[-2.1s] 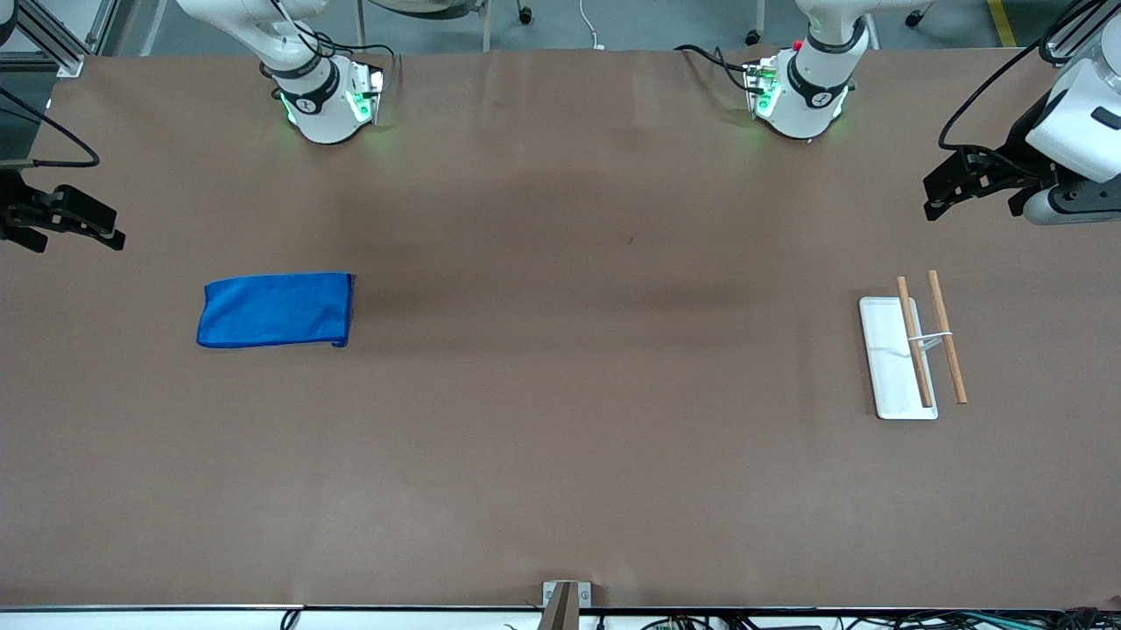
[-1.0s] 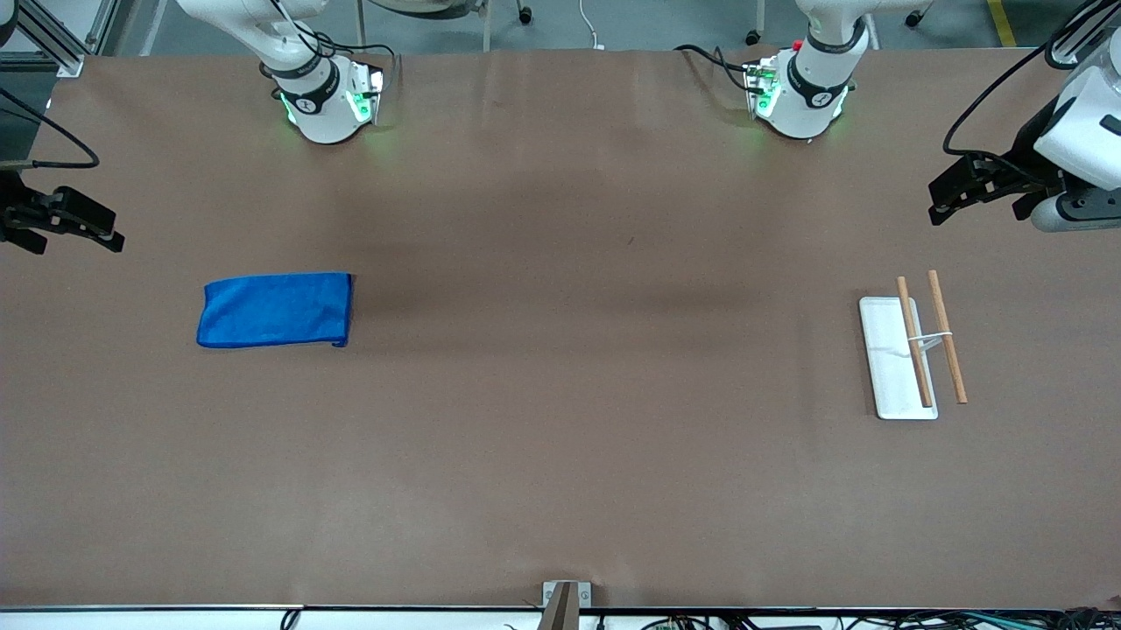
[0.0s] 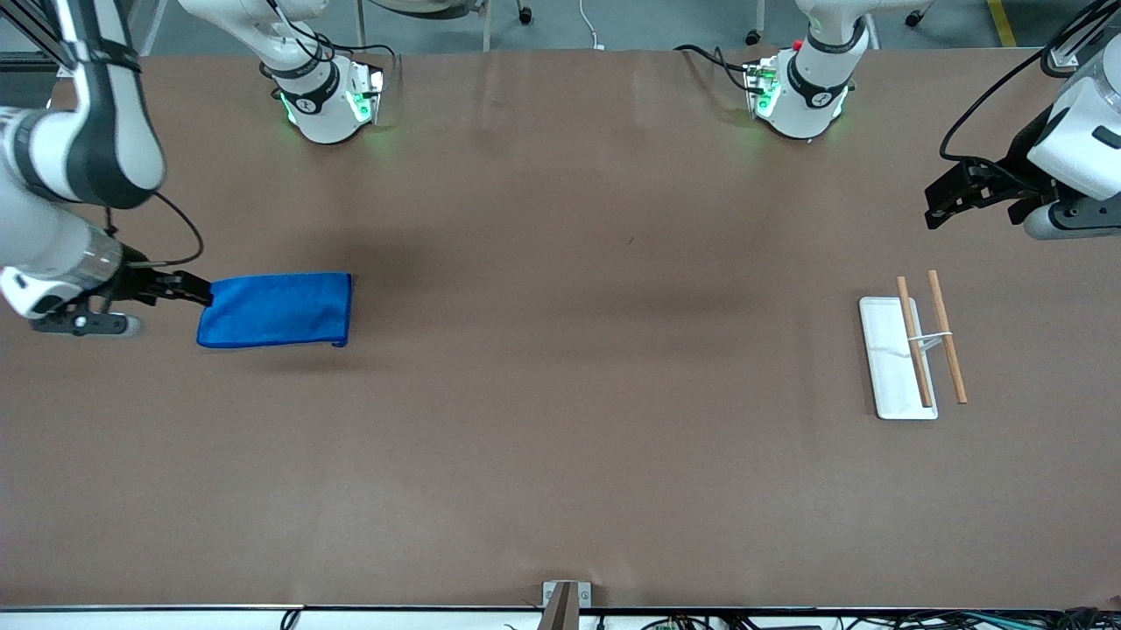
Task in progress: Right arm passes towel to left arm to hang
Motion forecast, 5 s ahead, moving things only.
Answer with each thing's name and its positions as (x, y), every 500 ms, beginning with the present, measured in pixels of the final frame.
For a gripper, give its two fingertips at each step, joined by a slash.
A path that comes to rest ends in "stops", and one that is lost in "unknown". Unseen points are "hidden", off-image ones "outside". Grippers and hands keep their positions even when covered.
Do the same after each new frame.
blue towel: (277, 310) (277, 310) (277, 310) (277, 310) (279, 311) (281, 312) (298, 327) (334, 342) (415, 340) (493, 309) (558, 264)
robot's left gripper: (931, 223)/(1007, 219) (931, 224)/(1007, 220) (929, 230)/(1003, 226) (923, 229)/(998, 225) (927, 236)/(1001, 232) (920, 237)/(995, 234) (886, 232)/(958, 237) (758, 237)/(820, 259) (742, 246)/(798, 274) (689, 239)/(731, 270) (654, 267)/(664, 293)
robot's right gripper: (156, 299)/(208, 301) (214, 308)/(259, 309) (238, 311)/(278, 311) (247, 308)/(284, 308) (262, 311)/(277, 311) (268, 311)/(274, 311) (271, 325)/(278, 324) (318, 333)/(324, 333) (400, 331)/(406, 331) (489, 294)/(494, 293) (556, 246)/(560, 243)

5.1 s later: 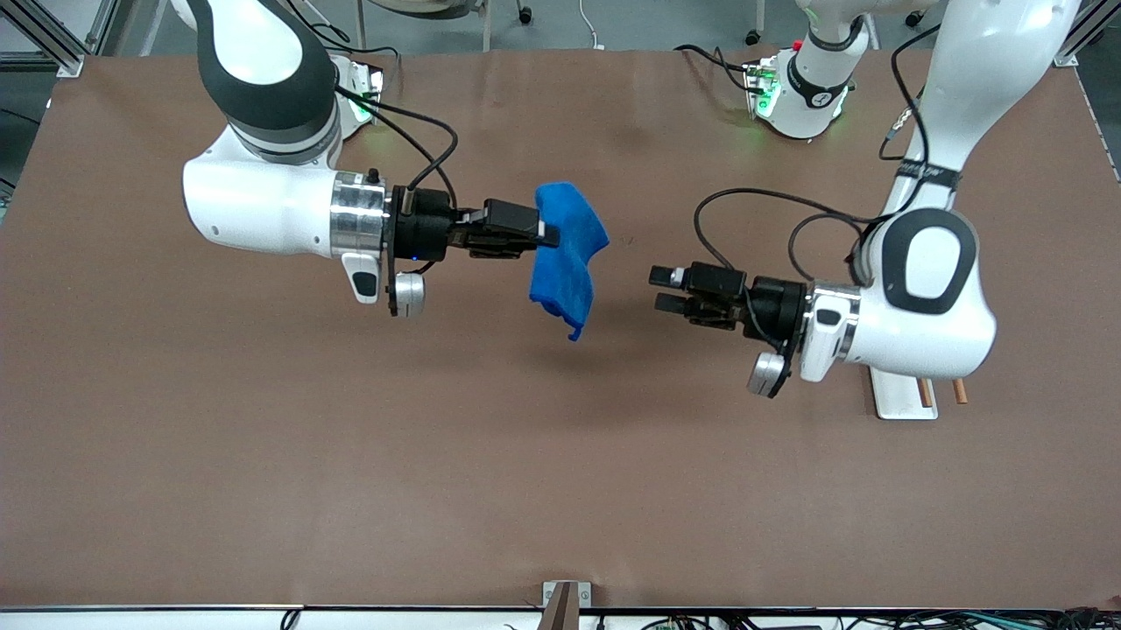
blue towel: (567, 257) (594, 231) (613, 225) (621, 227) (623, 231) (622, 267) (677, 328) (707, 363) (796, 375) (874, 365) (933, 349)
robot's left gripper: (650, 274)/(656, 298) (630, 284)/(625, 298) (636, 265)/(625, 278) (634, 259)/(629, 266) (633, 266)/(632, 267) (658, 285)/(658, 286) (678, 297)/(678, 298) (745, 334)/(746, 333) (830, 358)/(832, 358) (933, 349)/(936, 349) (1015, 321)/(1018, 322)
robot's right gripper: (563, 240)/(566, 237) (603, 202)/(605, 198) (616, 202)/(618, 198) (620, 209)/(623, 205) (620, 210)/(623, 206) (607, 226)/(614, 213) (529, 284)/(557, 255) (443, 333)/(484, 309) (275, 352)/(319, 339) (164, 332)/(221, 324) (121, 259)/(187, 251)

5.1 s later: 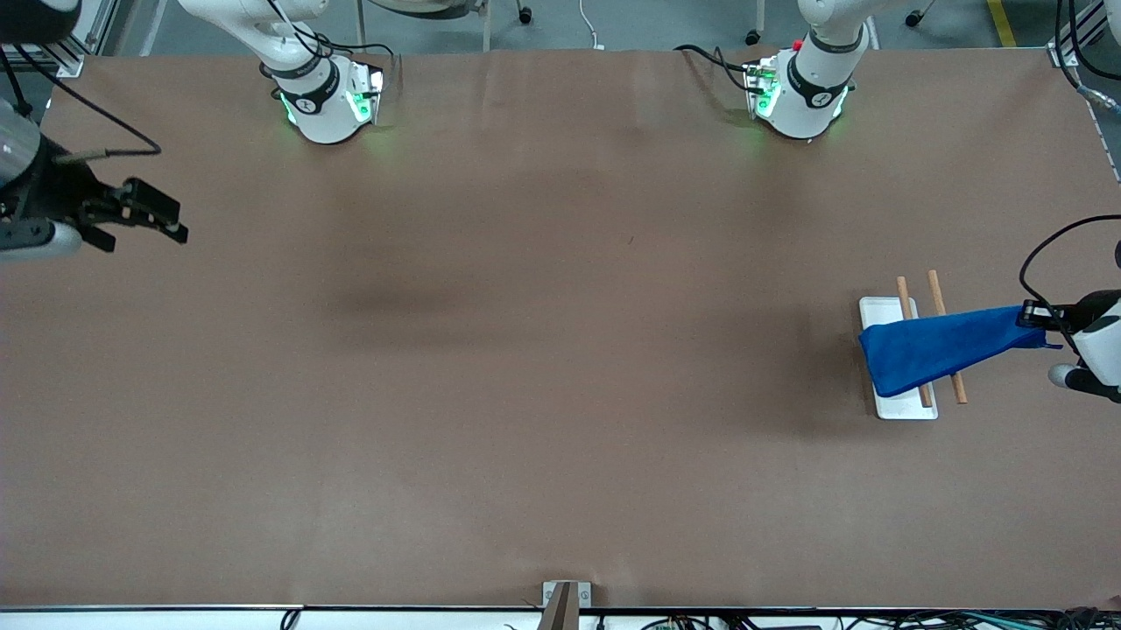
blue towel: (942, 347) (941, 343) (943, 345) (940, 347) (920, 349) (911, 350) stops
robot's left gripper: (1021, 320)/(1023, 320) (1017, 309)/(1020, 310) (1031, 315)/(1033, 317) (1036, 341)/(1040, 343) (1020, 350)/(1039, 361) (1026, 356)/(1086, 384) (997, 343)/(1075, 360) (972, 305)/(1056, 316) (964, 269)/(1047, 280) (935, 200)/(1012, 207) (937, 179)/(1012, 181)
robot's right gripper: (117, 246)/(183, 238) (95, 210)/(165, 203) (93, 225)/(163, 219) (69, 231)/(141, 228) (62, 231)/(133, 230) stops

